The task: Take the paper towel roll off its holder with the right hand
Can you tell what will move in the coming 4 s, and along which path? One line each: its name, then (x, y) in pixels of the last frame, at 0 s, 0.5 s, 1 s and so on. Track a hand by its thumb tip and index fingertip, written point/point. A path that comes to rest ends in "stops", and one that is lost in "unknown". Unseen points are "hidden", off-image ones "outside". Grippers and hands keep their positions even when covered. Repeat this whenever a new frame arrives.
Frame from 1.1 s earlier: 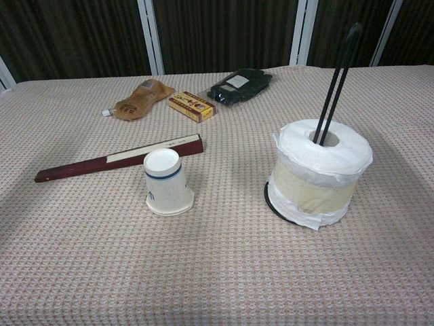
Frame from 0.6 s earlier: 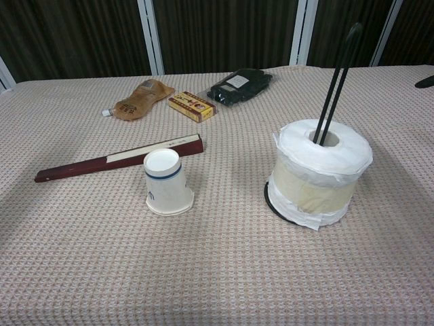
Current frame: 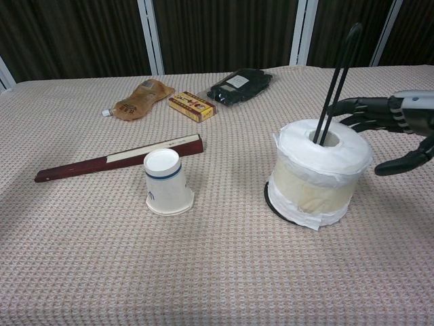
white paper towel roll: (318, 173) (310, 173) (315, 158) (336, 75) (398, 6) (419, 67) (409, 128) (409, 141) (410, 143)
black and silver robot hand: (376, 170)/(328, 111) (336, 188)/(297, 121) (326, 158)/(303, 107) (340, 83)/(319, 26) outside outside (427, 134)/(406, 81) outside outside

